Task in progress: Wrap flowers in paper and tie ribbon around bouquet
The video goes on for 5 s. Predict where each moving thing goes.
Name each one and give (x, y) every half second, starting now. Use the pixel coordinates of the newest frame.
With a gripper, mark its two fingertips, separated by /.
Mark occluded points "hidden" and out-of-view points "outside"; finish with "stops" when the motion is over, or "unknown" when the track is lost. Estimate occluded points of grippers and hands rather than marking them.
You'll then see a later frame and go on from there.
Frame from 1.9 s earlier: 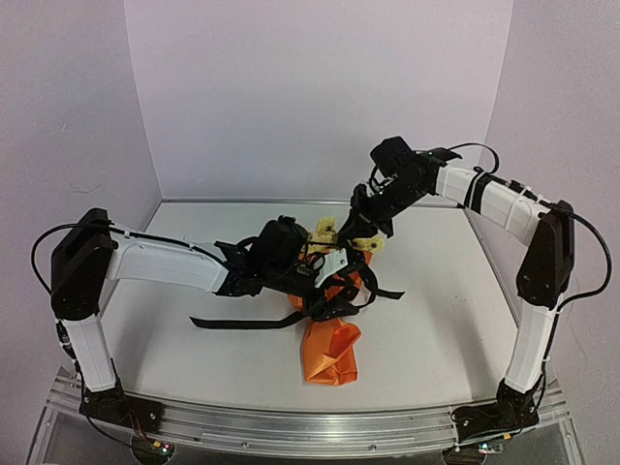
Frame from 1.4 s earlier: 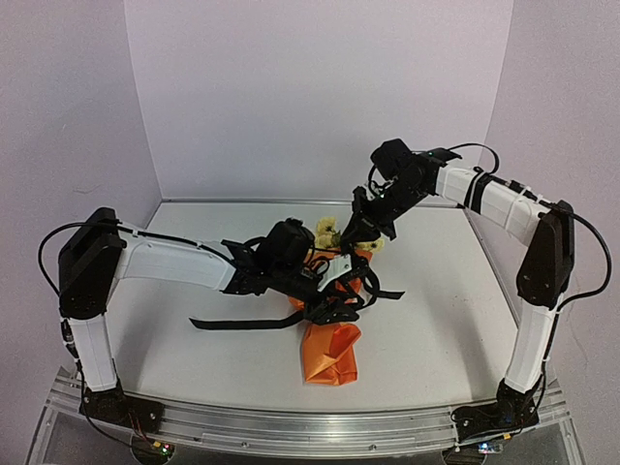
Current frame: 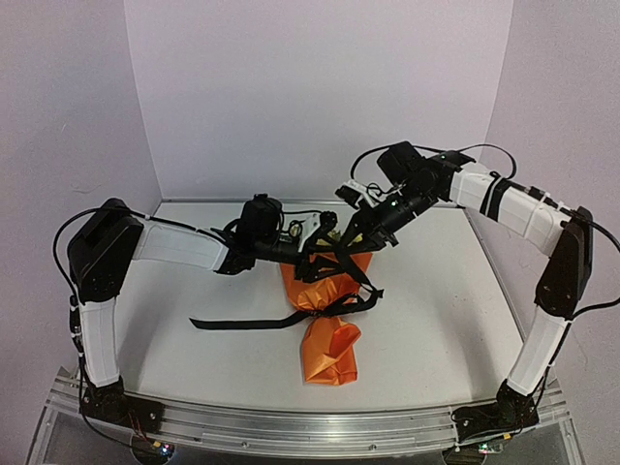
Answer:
orange-wrapped flower bouquet: (328, 301) (328, 301) (328, 301) (328, 301) (328, 301) (340, 298) (329, 289) (295, 278) (321, 290) (332, 295) (331, 295)
black printed ribbon: (319, 310) (320, 310) (319, 308) (317, 302) (315, 299) (302, 291) (276, 280) (252, 274) (282, 290) (290, 291) (289, 293)
left gripper: (340, 248)/(343, 270) (345, 246)/(345, 257) (327, 227)/(326, 233) (312, 218)/(310, 223) (297, 224)/(295, 229) (290, 239)/(288, 245) (265, 236)/(263, 240) (223, 215)/(222, 219) (266, 209)/(265, 213) (261, 210)/(260, 214) (252, 225)/(251, 229)
right gripper: (339, 247)/(344, 251) (350, 256)/(356, 260) (370, 272)/(391, 271) (361, 288)/(375, 295) (355, 295)/(364, 305) (352, 290)/(359, 296) (329, 278)/(336, 281) (294, 268)/(300, 271) (311, 282)/(317, 285) (329, 286)/(334, 289) (350, 297)/(357, 302)

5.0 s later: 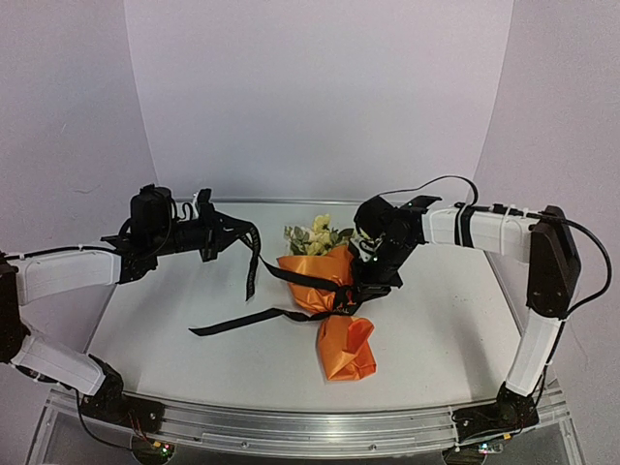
black printed ribbon: (289, 293) (290, 296) (290, 299) (290, 302) (289, 304) (289, 304) (291, 302) (313, 312) (331, 317) stops
left gripper: (252, 225)/(251, 229) (256, 226)/(255, 230) (270, 235)/(269, 238) (285, 243)/(284, 247) (287, 244)/(286, 248) (285, 242)/(284, 246) (284, 238)/(283, 243) (372, 279)/(371, 283) (421, 312)/(419, 317) (414, 315)/(424, 332) (386, 294)/(397, 313)
right gripper: (350, 297)/(356, 301) (347, 298)/(367, 306) (349, 297)/(362, 306) (350, 296)/(357, 305) (342, 303)/(348, 311) (333, 310)/(340, 315) (347, 295)/(354, 299) (350, 282)/(357, 286) (356, 287)/(362, 291) (356, 291)/(362, 294) (356, 293)/(361, 295)

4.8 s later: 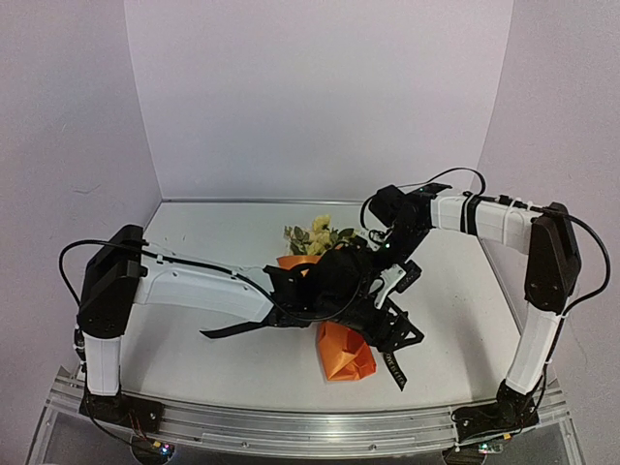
orange-wrapped flower bouquet: (331, 295) (331, 295) (331, 295) (331, 295) (331, 295) (331, 295) (326, 299) (319, 305) (311, 311) (301, 313) (294, 315)
black printed ribbon: (331, 322) (331, 320) (332, 320) (332, 320) (332, 320) (332, 320) (326, 325) (317, 334) (307, 342) (301, 342) (296, 342)
left gripper: (407, 314)/(423, 338) (362, 272)/(368, 284) (337, 255)/(336, 261) (342, 276)/(339, 282) (347, 288)/(344, 294) (354, 291)/(351, 296) (341, 295)/(339, 299) (320, 299)/(318, 304) (299, 303)/(297, 308) (293, 304)/(292, 309) (285, 305)/(285, 312)
right gripper: (356, 293)/(361, 295) (356, 293)/(361, 295) (356, 293)/(361, 296) (356, 295)/(361, 298) (356, 295)/(361, 298) (356, 295)/(361, 298) (350, 306)/(356, 310) (342, 322)/(349, 326) (333, 338)/(341, 343) (311, 325)/(319, 330) (296, 317)/(304, 323)

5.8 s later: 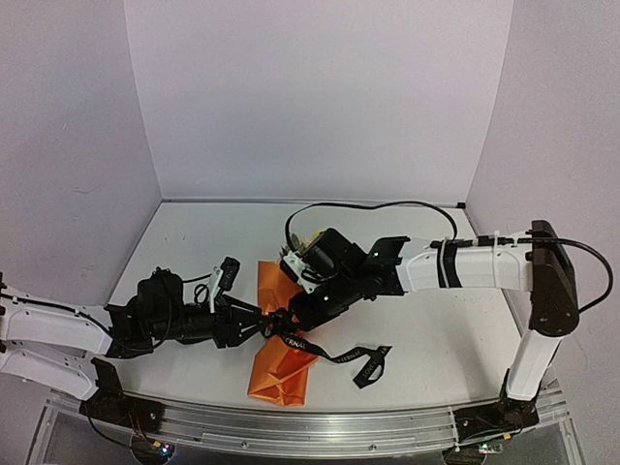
left gripper: (265, 311)/(266, 325) (276, 316)/(277, 327) (277, 315)/(278, 327) (278, 315)/(278, 327) (277, 311)/(277, 324) (275, 305)/(275, 319) (262, 309)/(262, 319) (258, 320)/(257, 327) (266, 332)/(265, 343) (264, 339)/(263, 350) (266, 334)/(266, 349)
right gripper: (288, 321)/(297, 328) (280, 322)/(290, 330) (288, 320)/(299, 331) (296, 318)/(309, 331) (303, 317)/(317, 331) (310, 316)/(323, 330) (310, 315)/(324, 329) (288, 314)/(301, 326) (274, 318)/(285, 327) (274, 321)/(286, 328) (281, 318)/(293, 327)

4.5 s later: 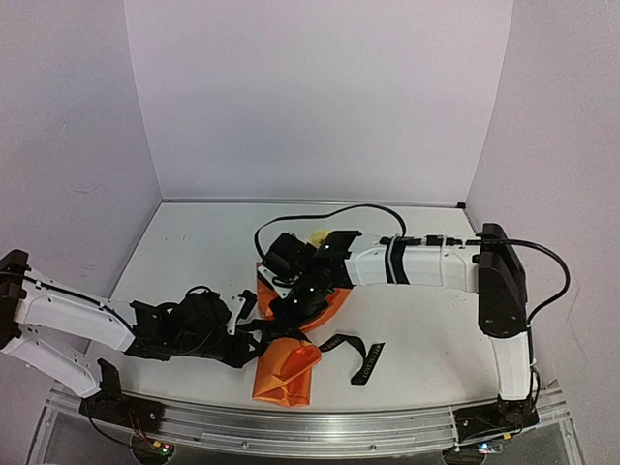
orange-wrapped flower bouquet: (296, 315) (298, 314) (299, 313) (301, 313) (303, 312) (305, 312) (308, 311) stops
black printed ribbon: (288, 335) (291, 334) (294, 332) (295, 332) (296, 332) (298, 332) stops
left gripper: (264, 339)/(263, 350) (266, 333)/(266, 349) (267, 327)/(269, 348) (268, 327)/(268, 349) (270, 327)/(267, 350) (272, 327)/(266, 351) (276, 327)/(263, 351) (276, 327)/(263, 351) (273, 328)/(262, 349) (265, 330)/(260, 346) (259, 302)/(258, 309)
right gripper: (274, 321)/(286, 328) (282, 317)/(294, 326) (290, 314)/(301, 325) (287, 317)/(299, 327) (285, 320)/(296, 329) (289, 321)/(300, 330) (304, 320)/(314, 329) (291, 317)/(301, 326) (292, 323)/(301, 331) (292, 325)/(301, 334) (300, 324)/(310, 333)

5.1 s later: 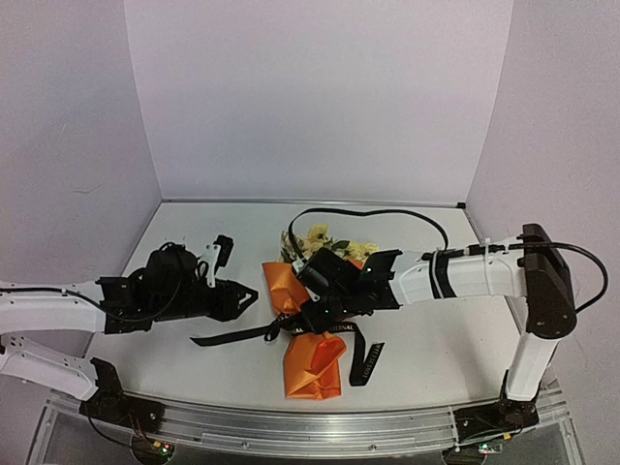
left gripper: (258, 293)/(258, 297) (303, 300)/(301, 305) (308, 314)/(305, 319) (311, 317)/(307, 323) (310, 310)/(298, 322) stops
right gripper: (303, 324)/(313, 332) (311, 325)/(322, 335) (308, 323)/(320, 333) (306, 322)/(319, 331) (311, 322)/(323, 334) (315, 324)/(327, 337) (320, 324)/(332, 337) (326, 323)/(339, 336) (330, 323)/(342, 337) (328, 330)/(328, 345) (325, 329)/(326, 339)

